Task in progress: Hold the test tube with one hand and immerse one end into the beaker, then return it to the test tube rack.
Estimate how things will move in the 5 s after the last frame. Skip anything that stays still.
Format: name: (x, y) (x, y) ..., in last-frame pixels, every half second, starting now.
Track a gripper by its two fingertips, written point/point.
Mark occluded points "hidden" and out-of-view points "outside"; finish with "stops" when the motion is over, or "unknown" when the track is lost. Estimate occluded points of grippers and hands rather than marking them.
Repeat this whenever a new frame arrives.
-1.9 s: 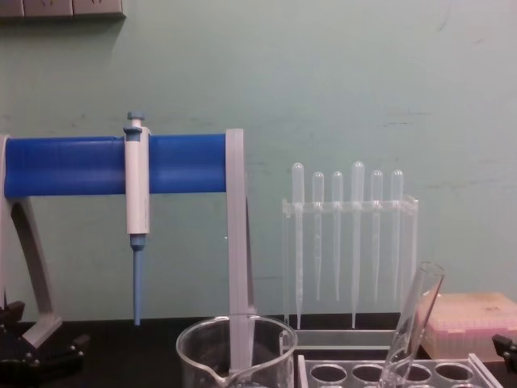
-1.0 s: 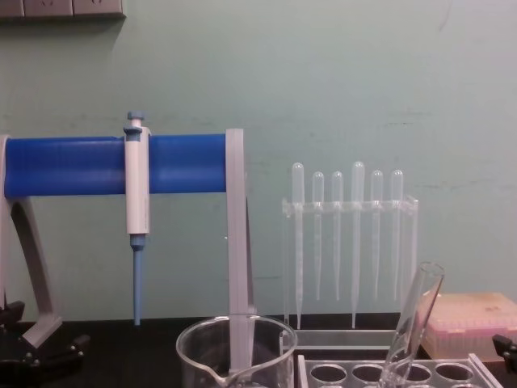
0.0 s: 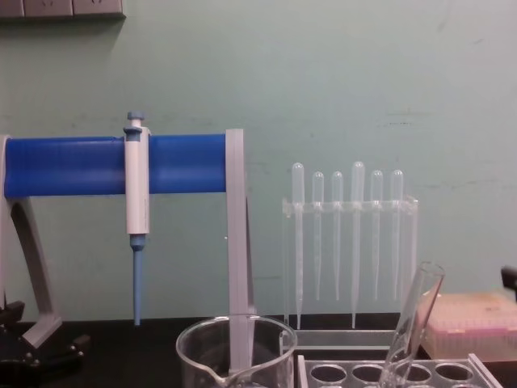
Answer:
glass test tube: (400, 356) (400, 356) (400, 356) (400, 356) (400, 356) (400, 356) (400, 356) (401, 355) (397, 337) (389, 293) (386, 248)
robot's right gripper: (509, 279)/outside outside outside (454, 351)/(481, 308) (402, 337)/(439, 299) (387, 336)/(426, 300) (395, 327)/(420, 304) (407, 319)/(417, 310) (401, 299)/(410, 290) (387, 251)/(395, 244) (384, 191)/(392, 185)

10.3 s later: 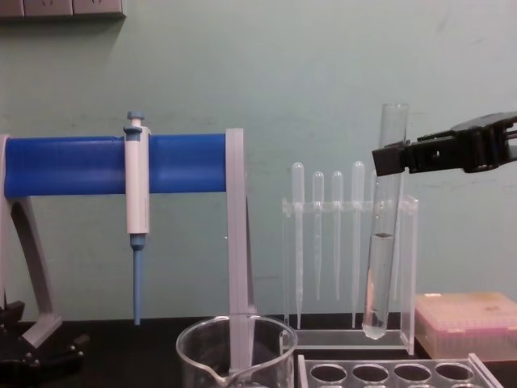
glass test tube: (385, 221) (385, 221) (385, 221) (385, 221) (361, 196) (312, 178) (262, 205) (252, 264) (249, 310) (249, 338) (250, 348)
robot's right gripper: (384, 165)/(391, 160) (384, 165)/(391, 160) (384, 165)/(391, 160) (384, 165)/(391, 160) (378, 151)/(385, 146) (311, 104)/(320, 101) (255, 146)/(265, 142) (244, 209)/(254, 202) (241, 258)/(250, 250) (240, 299)/(250, 289) (242, 308)/(252, 298)

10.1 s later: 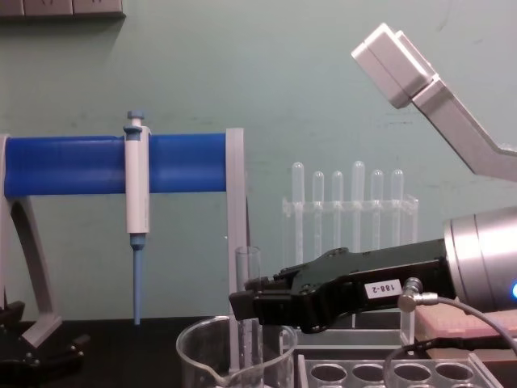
glass test tube: (251, 348) (251, 348) (251, 348) (251, 348) (251, 348) (251, 348) (251, 348) (251, 348) (251, 348) (246, 333) (245, 268)
robot's right gripper: (241, 306)/(251, 295) (241, 306)/(251, 295) (241, 306)/(251, 295) (241, 306)/(251, 295) (241, 306)/(251, 295) (241, 306)/(251, 295) (241, 306)/(251, 295) (241, 306)/(251, 295) (241, 306)/(251, 295) (238, 294)/(248, 284) (239, 216)/(250, 209)

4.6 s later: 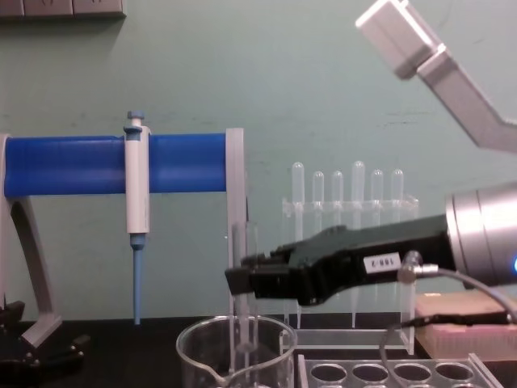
glass test tube: (245, 329) (246, 252) (286, 173) (385, 232) (397, 273) (388, 294) (384, 316) (384, 332) (383, 348) (383, 353) (387, 361)
robot's right gripper: (237, 285)/(247, 275) (241, 192)/(252, 185) (287, 111)/(296, 106) (383, 170)/(390, 163) (397, 217)/(404, 209) (387, 240)/(394, 231) (381, 268)/(388, 258) (380, 285)/(388, 275) (377, 311)/(384, 300) (375, 313)/(384, 300) (362, 294)/(387, 261)

